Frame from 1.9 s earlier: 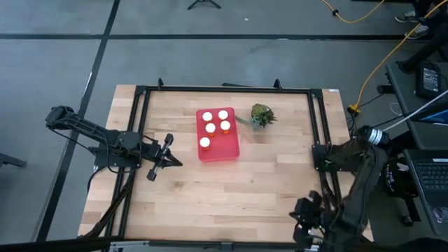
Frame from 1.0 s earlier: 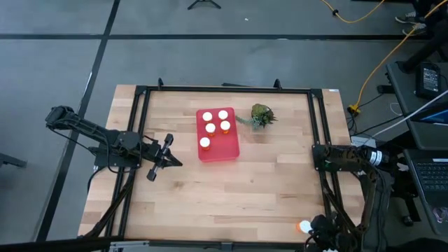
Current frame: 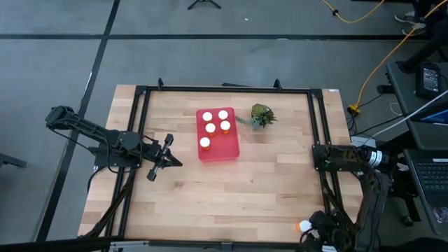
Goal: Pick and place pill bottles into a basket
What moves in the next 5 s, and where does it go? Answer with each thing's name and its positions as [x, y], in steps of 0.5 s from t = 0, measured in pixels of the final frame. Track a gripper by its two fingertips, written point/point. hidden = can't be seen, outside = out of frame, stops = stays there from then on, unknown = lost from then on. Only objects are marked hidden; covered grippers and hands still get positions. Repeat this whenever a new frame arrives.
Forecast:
orange pill bottle with white cap: [304, 227] [304, 227] [305, 226] [305, 225] [305, 224] [291, 219] [274, 216] [252, 212] [240, 197] [238, 172] [235, 155]
robot's right gripper: [306, 232]/[316, 221] [303, 232]/[313, 221] [301, 230]/[310, 220] [302, 228]/[309, 220] [302, 228]/[309, 220] [295, 224]/[301, 217] [274, 219]/[279, 208] [251, 223]/[251, 210] [238, 206]/[237, 194] [238, 179]/[237, 168] [234, 158]/[233, 147]

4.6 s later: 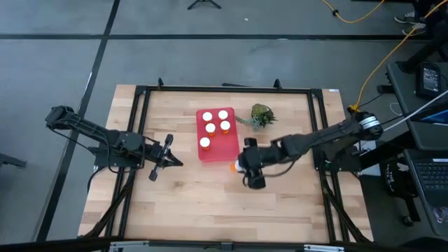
orange pill bottle with white cap: [237, 167] [234, 152] [231, 137] [228, 130] [226, 135] [227, 136] [225, 139] stops
robot's left gripper: [183, 165]/[183, 165] [184, 163]/[184, 163] [186, 154]/[186, 154] [187, 151]/[187, 152] stops
robot's right gripper: [239, 174]/[238, 163] [232, 155]/[231, 144] [230, 142]/[230, 132] [227, 133]/[229, 124] [226, 141]/[228, 132] [226, 140]/[228, 131] [225, 143]/[226, 134] stops

